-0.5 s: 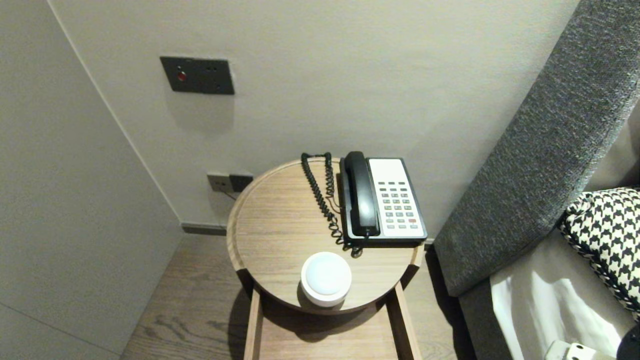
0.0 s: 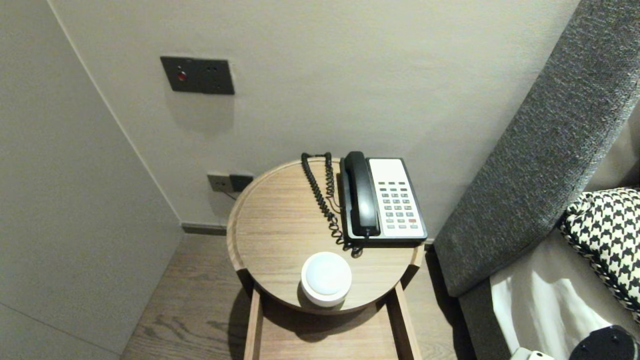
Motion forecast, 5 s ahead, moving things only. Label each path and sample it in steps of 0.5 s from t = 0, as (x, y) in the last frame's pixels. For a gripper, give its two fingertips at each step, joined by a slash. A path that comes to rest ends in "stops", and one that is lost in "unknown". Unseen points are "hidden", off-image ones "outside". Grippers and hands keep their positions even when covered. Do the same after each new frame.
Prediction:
wooden drawer with curved front: (330, 342) (330, 341) (330, 339) (329, 330) (327, 303) (325, 281) stops
robot's right gripper: outside outside outside outside (396, 334)/(398, 333) (383, 306)/(384, 305) (382, 300)/(383, 300) (400, 323)/(401, 322) (446, 308)/(448, 307) (521, 275)/(522, 275) (579, 247)/(581, 247)

